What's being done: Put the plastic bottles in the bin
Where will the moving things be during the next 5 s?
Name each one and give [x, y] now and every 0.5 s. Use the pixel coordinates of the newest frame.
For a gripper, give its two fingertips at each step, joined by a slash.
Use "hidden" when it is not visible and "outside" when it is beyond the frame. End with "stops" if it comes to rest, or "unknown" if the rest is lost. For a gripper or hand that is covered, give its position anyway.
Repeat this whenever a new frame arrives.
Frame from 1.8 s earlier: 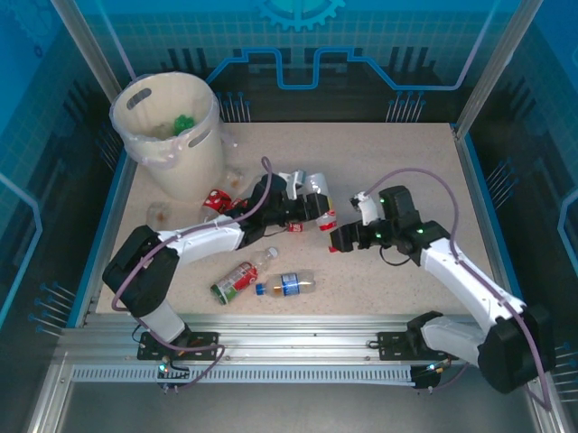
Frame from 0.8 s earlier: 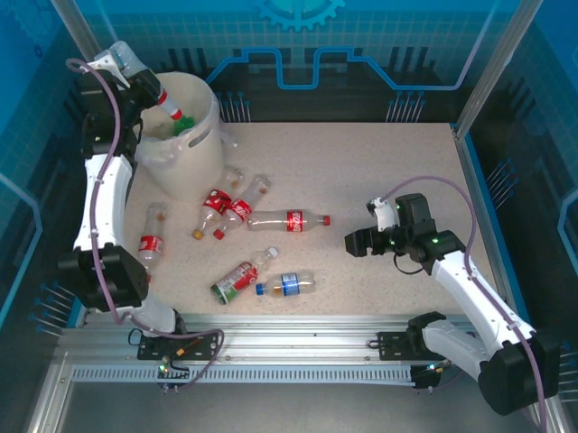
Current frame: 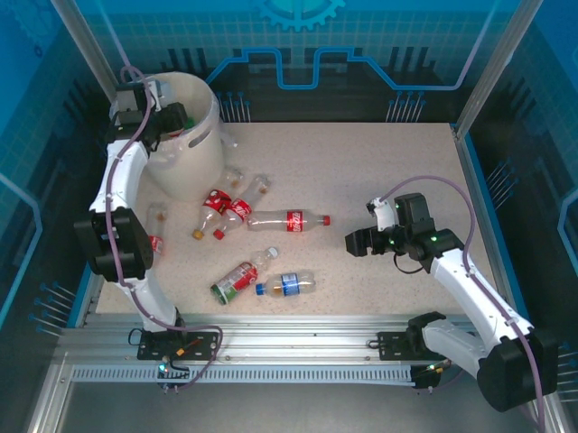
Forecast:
blue-label bottle with blue cap: [287, 284] [287, 284] [287, 284] [287, 284] [287, 284] [288, 285] [292, 272] [301, 247] [309, 222] [311, 218] [309, 209]
robot's left gripper: [161, 118]/[180, 113] [155, 120]/[186, 113] [138, 110]/[173, 104] [187, 144]/[221, 140] [218, 215]/[240, 201] [218, 215]/[239, 200] [219, 213]/[239, 198] [255, 211]/[271, 197] [298, 228]/[315, 216] [312, 225]/[322, 217] [312, 222]/[322, 215]
robot's right gripper: [347, 241]/[368, 235] [347, 241]/[369, 235] [334, 256]/[353, 240] [314, 288]/[316, 253] [306, 302]/[301, 270] [302, 293]/[299, 268] [306, 284]/[304, 265] [324, 247]/[336, 234] [316, 235]/[329, 226] [313, 236]/[327, 228] [312, 241]/[335, 223]

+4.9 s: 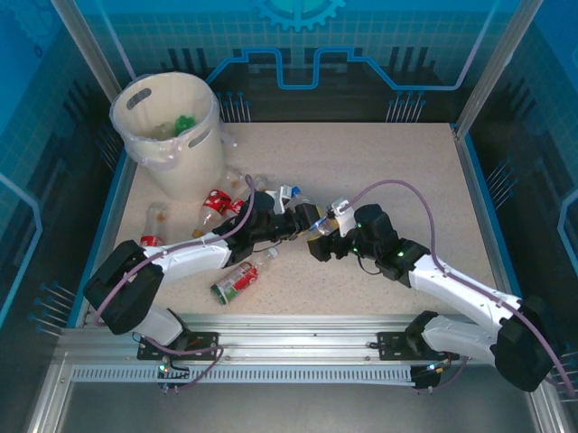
blue-label bottle with blue cap: [311, 215] [303, 184] [201, 93] [162, 86] [174, 117] hidden hidden hidden [189, 125] stops
robot's left gripper: [312, 222]/[322, 215] [302, 188]/[311, 182] [198, 101]/[209, 93] [160, 94]/[171, 86] [171, 123]/[183, 118] [165, 129]/[193, 121] [150, 124]/[186, 117] [223, 206]/[254, 202] [247, 230]/[270, 215] [241, 234]/[262, 217] [240, 233]/[261, 217]
robot's right gripper: [310, 240]/[332, 224] [329, 236]/[354, 220] [330, 244]/[355, 229] [329, 248]/[354, 233] [329, 251]/[353, 235] [329, 252]/[353, 236] [326, 245]/[350, 226] [323, 238]/[335, 210] [308, 236]/[310, 207] [305, 240]/[305, 217] [306, 235]/[306, 218]

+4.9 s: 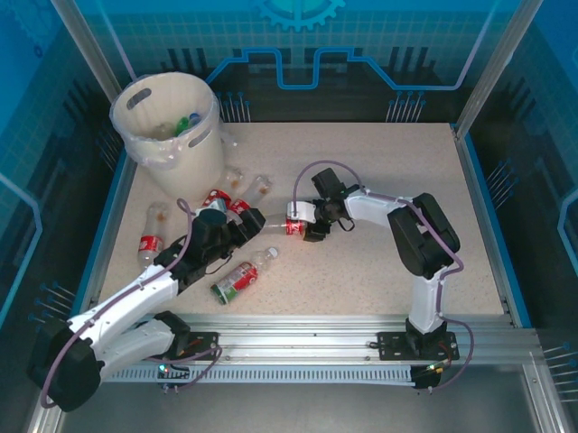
Coca-Cola bottle with red cap: [287, 225] [304, 219] [322, 219] [317, 226] [313, 226] [304, 204] [217, 92] [163, 73] [160, 85] [182, 106] [178, 116]
robot's left gripper: [240, 234]/[261, 217] [249, 230]/[269, 214] [288, 215]/[305, 201] [300, 212]/[312, 202] [302, 211]/[310, 204] [291, 185]/[300, 178] [199, 75]/[210, 70] [106, 56]/[118, 47] [136, 61]/[149, 57] [174, 89]/[189, 88] [169, 94]/[199, 94]
robot's right gripper: [305, 236]/[305, 218] [321, 231]/[329, 215] [329, 245]/[343, 235] [322, 250]/[335, 241] [318, 252]/[337, 239] [332, 237]/[360, 221] [339, 240]/[369, 227] [341, 241]/[370, 228] stops

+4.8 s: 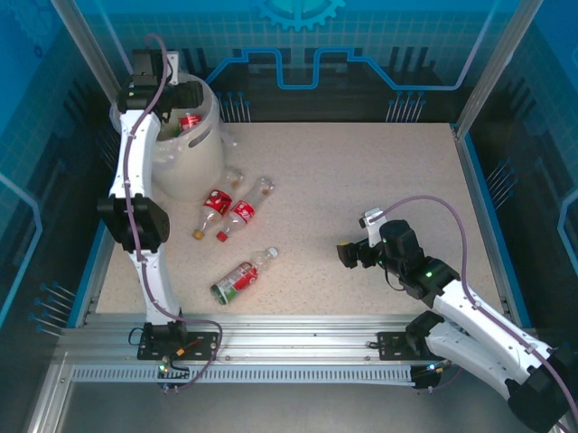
Coca-Cola bottle with red cap: [185, 113] [168, 120] [168, 120] [168, 120] [168, 120] [168, 120] [168, 120] hidden hidden [168, 120] [168, 121]
red-and-green-label bottle with white cap: [243, 276] [243, 276] [243, 276] [243, 276] [243, 276] [244, 277] [247, 273] [226, 198] [198, 105] [179, 90] [176, 95]
robot's left gripper: [171, 94]/[196, 93] [168, 95]/[201, 95] [136, 90]/[176, 90] [214, 196]/[249, 206] [233, 260]/[264, 270] [237, 269]/[266, 278] [242, 267]/[261, 273] [252, 188]/[271, 192] [186, 97]/[205, 92] [151, 72]/[168, 65] [164, 90]/[181, 86]
robot's right gripper: [342, 243]/[372, 230] [342, 244]/[372, 231] [342, 241]/[371, 228] [349, 235]/[379, 226] [348, 234]/[378, 225] [348, 233]/[377, 225] [347, 234]/[376, 225] [348, 232]/[377, 223] [351, 233]/[380, 223] stops

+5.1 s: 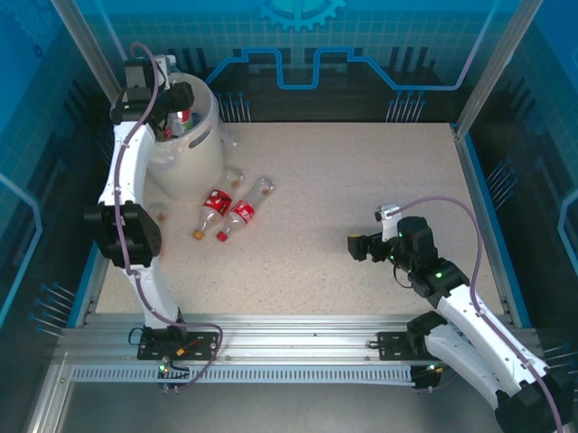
red-and-green-label bottle with white cap: [178, 98] [190, 115] [191, 116] stops
Coca-Cola bottle with red cap: [247, 207] [247, 207] [247, 207] [247, 207] [247, 207] [247, 207] [247, 207] [247, 207] [249, 203] [243, 190] [200, 136]
robot's left gripper: [169, 96]/[185, 93] [167, 105]/[197, 103] [167, 104]/[195, 100] [151, 103]/[189, 104] [229, 171]/[261, 183] [252, 183]/[280, 194] [250, 181]/[277, 191] [251, 188]/[272, 196] [254, 190]/[268, 196] [263, 166]/[278, 170] [239, 99]/[255, 101]

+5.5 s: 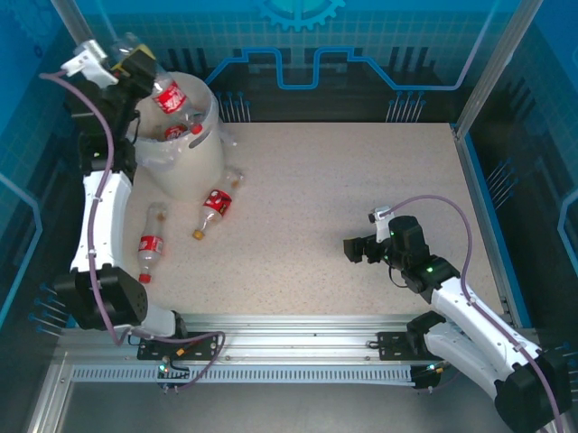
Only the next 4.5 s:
Coca-Cola bottle with red cap: [158, 83] [141, 85] [161, 107] [166, 113] [163, 117] stops
robot's left gripper: [133, 57]/[144, 49] [114, 58]/[125, 49] [152, 82]/[168, 79] [158, 94]/[180, 90] [159, 96]/[190, 92] [156, 86]/[188, 84] [155, 110]/[196, 112] [202, 207]/[236, 213] [206, 206]/[237, 210] [228, 209]/[258, 218]

